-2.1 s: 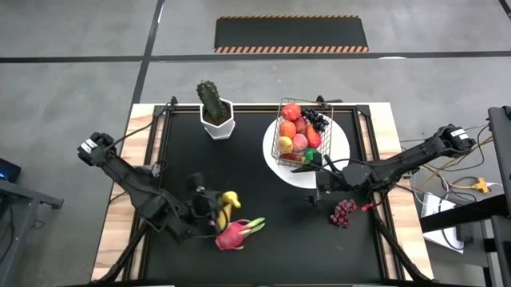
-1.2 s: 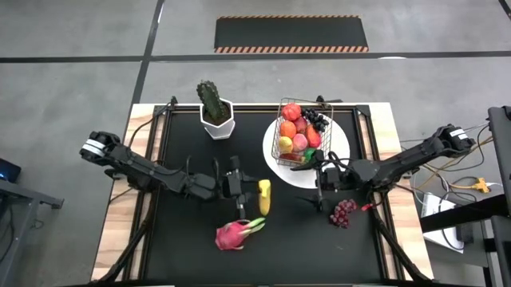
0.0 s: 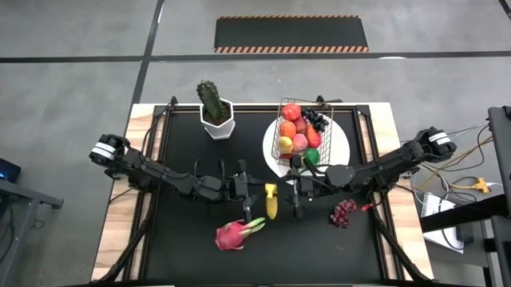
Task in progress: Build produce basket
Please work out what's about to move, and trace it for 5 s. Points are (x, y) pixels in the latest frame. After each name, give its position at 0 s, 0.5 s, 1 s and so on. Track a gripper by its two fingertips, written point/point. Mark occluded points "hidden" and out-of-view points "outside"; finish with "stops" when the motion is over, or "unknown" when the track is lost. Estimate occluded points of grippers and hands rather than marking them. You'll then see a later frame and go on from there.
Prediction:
yellow banana: (271, 200) (271, 201) (282, 170) (293, 139) (297, 137) (299, 142) (299, 144) stops
left gripper: (271, 184)/(271, 196) (270, 183)/(270, 198) (261, 176)/(262, 193) (252, 170)/(254, 189) (250, 169)/(252, 188) (249, 169)/(252, 188) (249, 170)/(251, 189) (248, 171)/(251, 190) (247, 176)/(248, 195) (244, 201)/(240, 220) (242, 225)/(232, 244)
right gripper: (269, 183)/(272, 199) (270, 188)/(271, 195) (281, 161)/(283, 167) (292, 133)/(294, 139) (295, 132)/(299, 138) (296, 137)/(302, 143) (295, 156)/(300, 165) (294, 174)/(299, 187) (293, 188)/(298, 204) (293, 186)/(297, 202) (292, 183)/(297, 200)

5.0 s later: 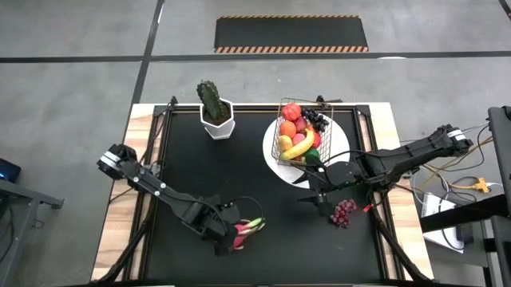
pink dragon fruit: (237, 234) (238, 234) (240, 231) (255, 211) (260, 193) (256, 193) (256, 192) (257, 191) (272, 171) (296, 138) (307, 124)
left gripper: (242, 225)/(232, 244) (243, 223)/(235, 244) (244, 222)/(238, 241) (249, 203)/(252, 223) (253, 186)/(258, 205) (248, 185)/(252, 206) (248, 184)/(252, 205) (248, 181)/(252, 206) (244, 176)/(250, 199) (242, 173)/(248, 195) (242, 172)/(248, 195)
right gripper: (292, 183)/(297, 200) (292, 183)/(297, 200) (292, 184)/(297, 200) (291, 185)/(295, 201) (281, 185)/(286, 202) (267, 179)/(271, 201) (261, 180)/(264, 198) (261, 182)/(263, 196) (276, 164)/(276, 176) (299, 132)/(296, 144) (308, 123)/(303, 137)

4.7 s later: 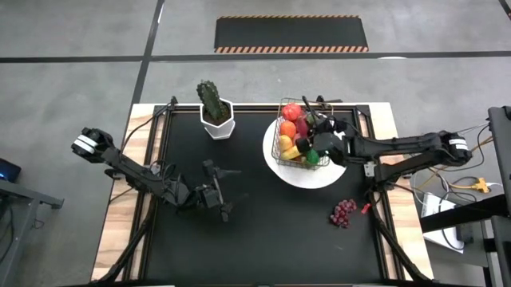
red grape bunch: (343, 213) (343, 213) (343, 213) (343, 213) (343, 213) (343, 213) (343, 213) (328, 214) (284, 202) (297, 143) (301, 143)
right gripper: (308, 119)/(303, 132) (308, 126)/(303, 141) (308, 134)/(302, 151) (308, 142)/(302, 161) (324, 177)/(327, 193) (335, 206)/(347, 221) (336, 209)/(345, 220) (325, 211)/(330, 217) (285, 197)/(286, 203) (300, 144)/(295, 148) (305, 140)/(299, 149)

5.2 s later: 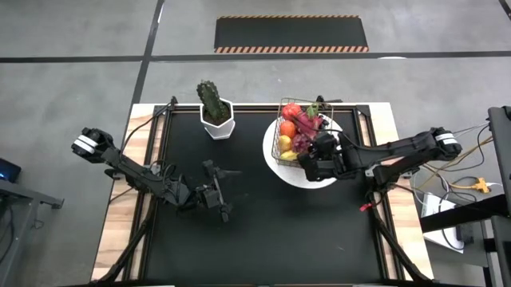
left gripper: (242, 172)/(248, 195) (234, 182)/(238, 203) (227, 183)/(229, 201) (219, 174)/(220, 183) (212, 171)/(212, 178) (206, 168)/(207, 174) (205, 167)/(205, 173) (205, 167)/(206, 174) (210, 171)/(210, 178) (213, 176)/(214, 182) (215, 180)/(215, 186)
right gripper: (307, 139)/(300, 149) (305, 154)/(300, 165) (301, 168)/(298, 177) (296, 176)/(296, 181) (309, 169)/(309, 172) (322, 161)/(321, 165) (329, 154)/(328, 158) stops

